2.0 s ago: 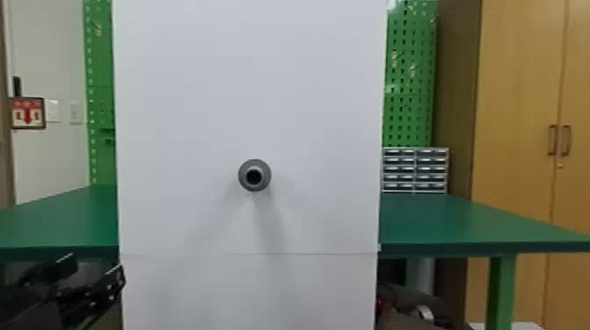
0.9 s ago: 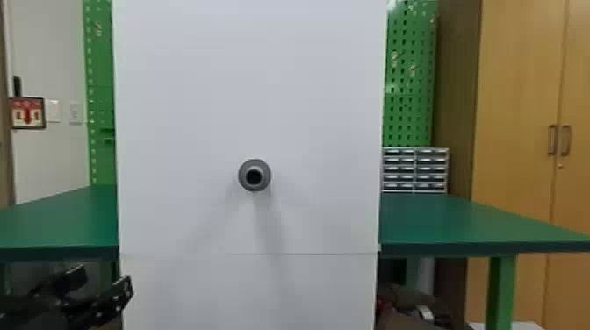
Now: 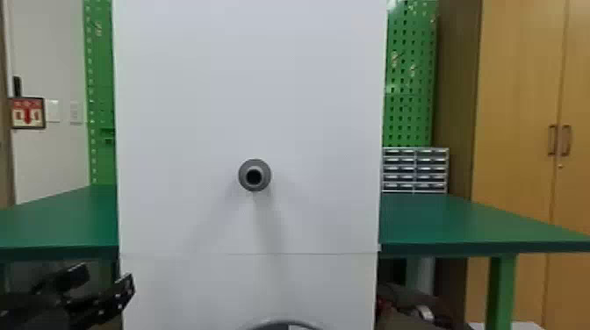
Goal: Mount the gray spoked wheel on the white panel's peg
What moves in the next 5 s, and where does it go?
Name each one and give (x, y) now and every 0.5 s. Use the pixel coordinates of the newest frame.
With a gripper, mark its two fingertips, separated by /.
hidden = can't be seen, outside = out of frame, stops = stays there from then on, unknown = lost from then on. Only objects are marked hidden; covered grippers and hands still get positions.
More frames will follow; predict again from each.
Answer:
gray spoked wheel: (280, 328) (275, 328) (262, 325) (252, 298) (242, 257) (237, 222) (242, 205) (248, 189) (251, 179) stops
robot's left gripper: (95, 261)/(136, 271) (95, 260)/(136, 270) (97, 260)/(138, 270) (101, 259)/(142, 270) (111, 261)/(151, 272) (119, 260)/(159, 272) (124, 260)/(163, 273) (129, 261)/(168, 274) (134, 262)/(172, 275) stops
robot's right gripper: outside outside outside (329, 281)/(335, 281) (317, 236)/(324, 236) (315, 203)/(321, 203) (319, 185)/(325, 185) (322, 174)/(328, 174) (330, 169)/(336, 169) stops

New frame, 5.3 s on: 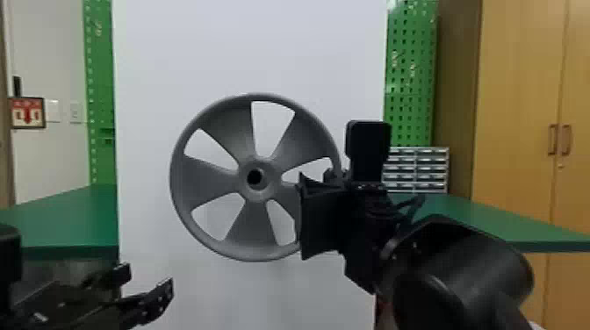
robot's left gripper: (136, 262)/(174, 275) (137, 261)/(175, 275) (137, 262)/(176, 275) (140, 262)/(178, 275) (140, 262)/(178, 276) (142, 262)/(180, 276) (143, 262)/(181, 276) (146, 262)/(184, 276) (147, 262)/(184, 276) stops

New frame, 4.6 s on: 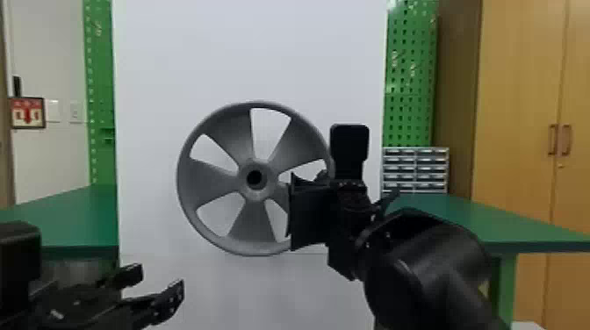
robot's left gripper: (148, 262)/(185, 277) (151, 263)/(188, 277) (153, 263)/(190, 277) (155, 263)/(192, 278) (158, 263)/(195, 278) (160, 264)/(197, 279) (160, 264)/(197, 279) (162, 263)/(198, 279) stops

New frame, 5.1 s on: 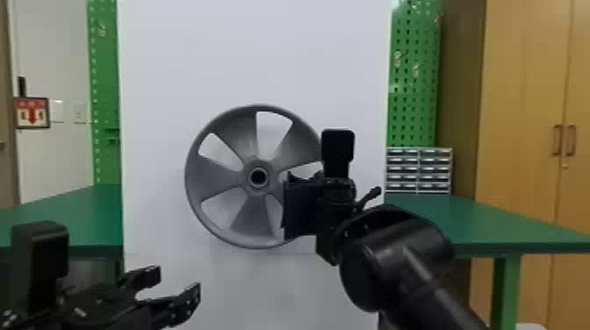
robot's left gripper: (166, 265)/(202, 280) (167, 265)/(203, 280) (167, 265)/(203, 280) (168, 265)/(204, 281) (168, 266)/(204, 281) (168, 266)/(204, 281) (164, 266)/(200, 281) (155, 263)/(191, 276) (147, 262)/(184, 275) (144, 263)/(180, 275) (141, 263)/(178, 275)
robot's right gripper: (329, 173)/(334, 174) (332, 173)/(337, 173) (326, 172)/(349, 173) (315, 174)/(359, 176) (310, 175)/(361, 175) (305, 174)/(357, 176) (289, 186)/(344, 190) (277, 239)/(333, 241) (289, 310)/(346, 308) outside outside

